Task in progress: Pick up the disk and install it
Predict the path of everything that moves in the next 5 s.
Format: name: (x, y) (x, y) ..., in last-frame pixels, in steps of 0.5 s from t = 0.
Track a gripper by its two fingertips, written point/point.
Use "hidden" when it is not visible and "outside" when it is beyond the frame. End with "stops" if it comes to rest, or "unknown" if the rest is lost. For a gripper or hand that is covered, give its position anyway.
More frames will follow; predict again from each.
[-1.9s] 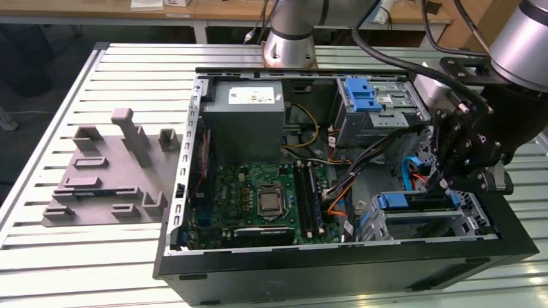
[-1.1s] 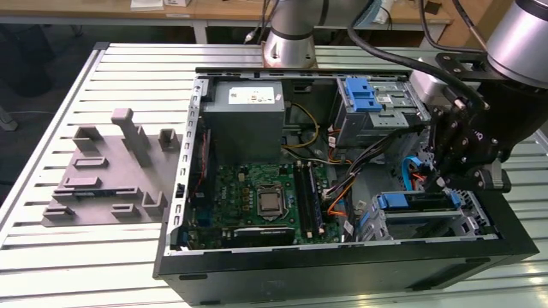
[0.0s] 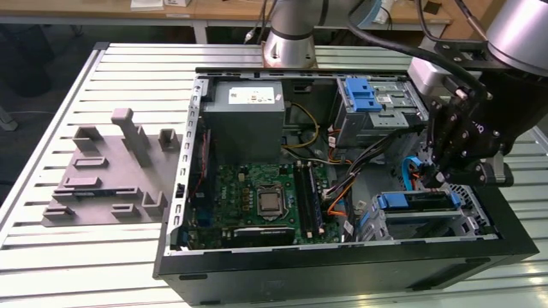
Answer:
gripper: (430, 181)/(431, 182) (430, 181)/(431, 181) (432, 177)/(433, 177) (434, 171)/(434, 171) (432, 167)/(433, 168) (428, 161)/(428, 162) (426, 159)/(426, 159) (427, 160)/(427, 161) (425, 160)/(427, 163) stops

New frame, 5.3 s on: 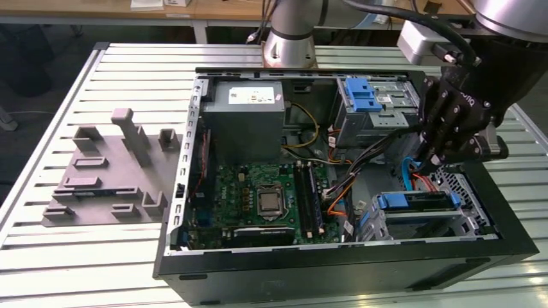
gripper: (421, 159)/(426, 168) (420, 161)/(425, 170) (419, 163)/(423, 172) (419, 166)/(421, 170) (415, 162)/(417, 166) (414, 167)/(415, 170) (414, 168)/(416, 172) (415, 172)/(417, 175) (417, 178)/(418, 182) (417, 179)/(419, 183) (418, 183)/(419, 187)

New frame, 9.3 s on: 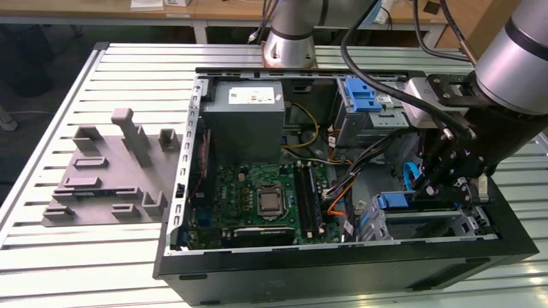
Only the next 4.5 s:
gripper: (420, 188)/(421, 192) (420, 188)/(421, 192) (419, 189)/(421, 193) (419, 190)/(421, 194) (419, 190)/(421, 194) (418, 186)/(422, 197) (419, 182)/(424, 195) (421, 180)/(426, 193) (424, 177)/(429, 190) (426, 178)/(429, 186)

